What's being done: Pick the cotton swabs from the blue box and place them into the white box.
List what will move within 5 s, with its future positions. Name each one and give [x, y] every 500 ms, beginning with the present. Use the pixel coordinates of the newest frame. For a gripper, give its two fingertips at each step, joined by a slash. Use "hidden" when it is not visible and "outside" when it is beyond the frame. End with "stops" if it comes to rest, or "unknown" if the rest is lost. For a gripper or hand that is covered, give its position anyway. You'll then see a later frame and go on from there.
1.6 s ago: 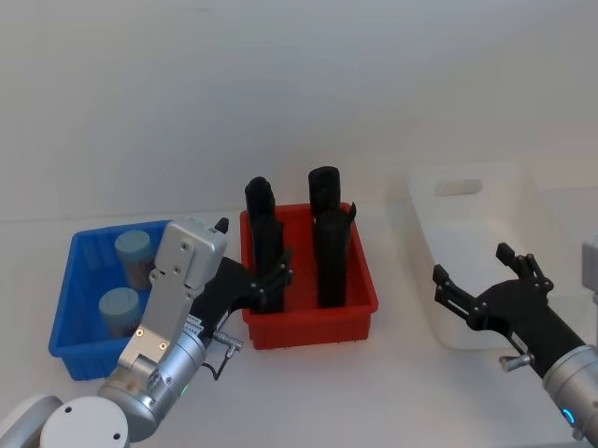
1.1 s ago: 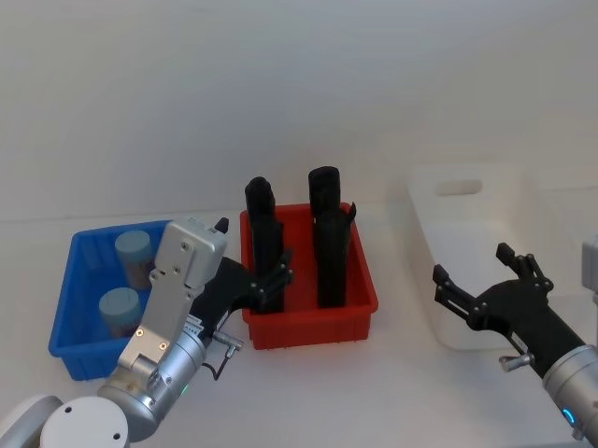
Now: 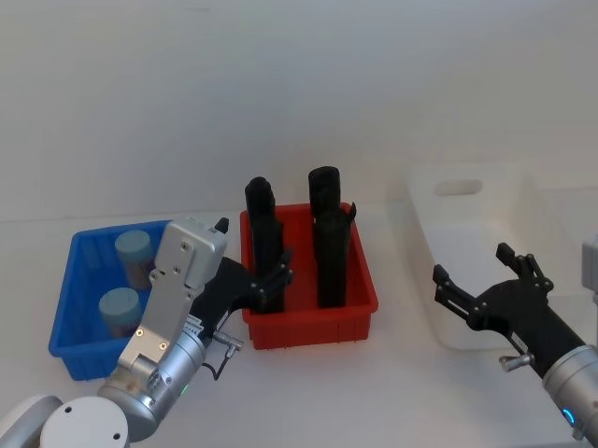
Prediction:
robot's left gripper: [224, 227]/[284, 255] [224, 227]/[284, 255] [222, 226]/[282, 254] [204, 226]/[264, 248] [172, 237]/[231, 252] [149, 254]/[208, 265] [122, 267]/[180, 275] [98, 274]/[155, 279] [88, 283]/[144, 284] [85, 294]/[139, 292] [93, 299]/[131, 297]

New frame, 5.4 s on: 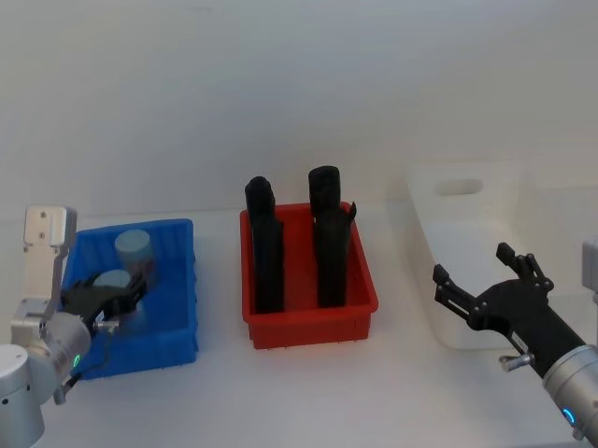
cotton swab jar with blue lid: [120, 299] [145, 259] [194, 227] [251, 223] [310, 227] [330, 231] [335, 234] [332, 237] stops
robot's left gripper: [98, 282]/[135, 282] [125, 231]/[163, 237] [173, 193]/[211, 206] [242, 178]/[276, 197] [304, 187]/[336, 210] [325, 192]/[356, 215] [331, 194]/[362, 217] stops
robot's right gripper: [438, 271]/[498, 249] [438, 271]/[498, 249] [438, 271]/[498, 249] [438, 271]/[498, 249] [438, 271]/[498, 249] [427, 274]/[487, 249] [385, 289]/[438, 253] [329, 304]/[376, 259] [302, 300]/[345, 251] [303, 293]/[347, 245] [309, 280]/[352, 242]

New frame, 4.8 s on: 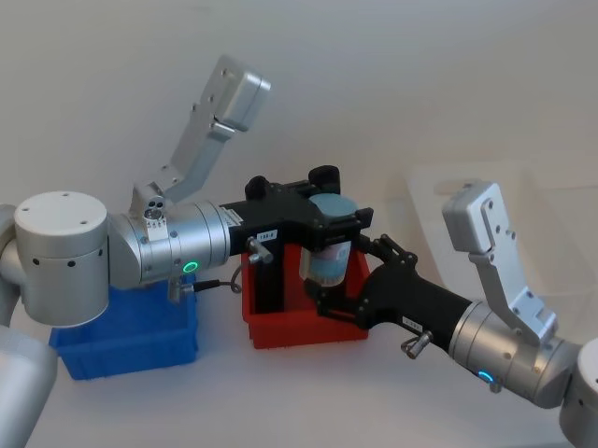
cotton swab jar with blue lid: [328, 240] [328, 235] [327, 228] [326, 228] [326, 238] [351, 243] [401, 232] [465, 218] [506, 219] [498, 227] [470, 235]
robot's right gripper: [307, 286]/[353, 241] [309, 268]/[340, 242] [296, 258]/[326, 234] [292, 257]/[321, 233] [295, 267]/[325, 243] [319, 271]/[349, 250] [370, 254]/[402, 238] [438, 235]/[474, 223] [478, 238]/[515, 228] [482, 245]/[528, 232] [477, 243]/[531, 229]

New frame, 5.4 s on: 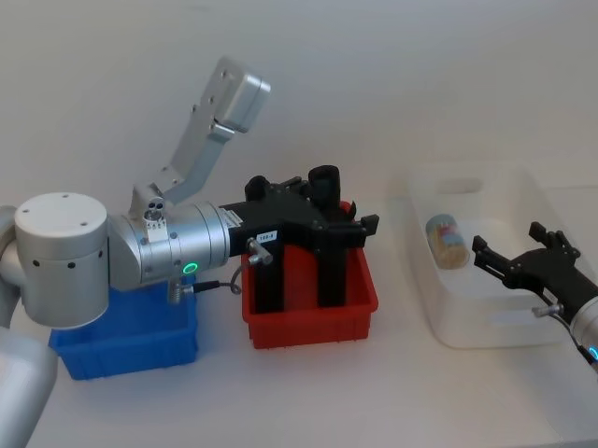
robot's left gripper: [325, 190]/[371, 225] [300, 198]/[349, 234] [272, 208]/[325, 242] [242, 219]/[300, 250] [224, 227]/[285, 255] stops
robot's right gripper: [476, 242]/[530, 228] [455, 258]/[512, 239] [438, 270]/[499, 249] [438, 270]/[498, 249] [438, 271]/[498, 249] [438, 271]/[498, 249] [430, 267]/[489, 244] [401, 255]/[455, 228] [371, 245]/[420, 217] [342, 240]/[387, 213] [319, 240]/[361, 212]

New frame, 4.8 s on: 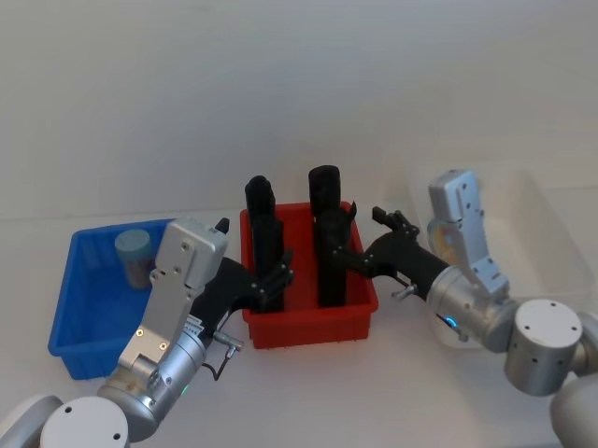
black bag roll: [333, 259] [332, 257] [332, 256] [331, 237] [334, 217] [353, 193] [418, 182] [455, 207] [485, 240] [500, 262] [492, 263]
robot's right gripper: [328, 241]/[371, 213] [310, 241]/[351, 213] [304, 235]/[334, 214] [305, 218]/[326, 203] [310, 183]/[333, 168] [334, 158]/[360, 144] [398, 144]/[427, 132] [472, 150]/[504, 141] [491, 170]/[525, 162] [483, 182]/[542, 169] [484, 181]/[544, 168]

